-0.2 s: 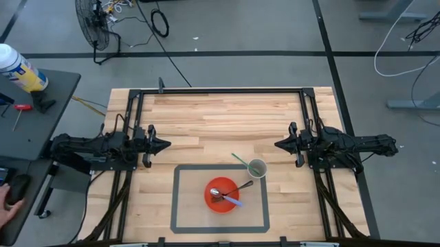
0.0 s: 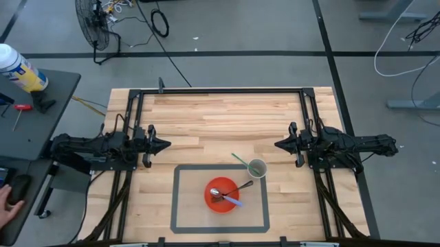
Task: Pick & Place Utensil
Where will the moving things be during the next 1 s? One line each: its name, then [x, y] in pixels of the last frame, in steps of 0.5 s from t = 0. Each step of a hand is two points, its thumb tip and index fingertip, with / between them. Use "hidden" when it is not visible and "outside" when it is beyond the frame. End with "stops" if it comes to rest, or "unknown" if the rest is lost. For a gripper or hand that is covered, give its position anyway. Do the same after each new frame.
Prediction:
human hand: [23, 201]/[10, 186] [27, 195]/[18, 182] [27, 196]/[19, 183]

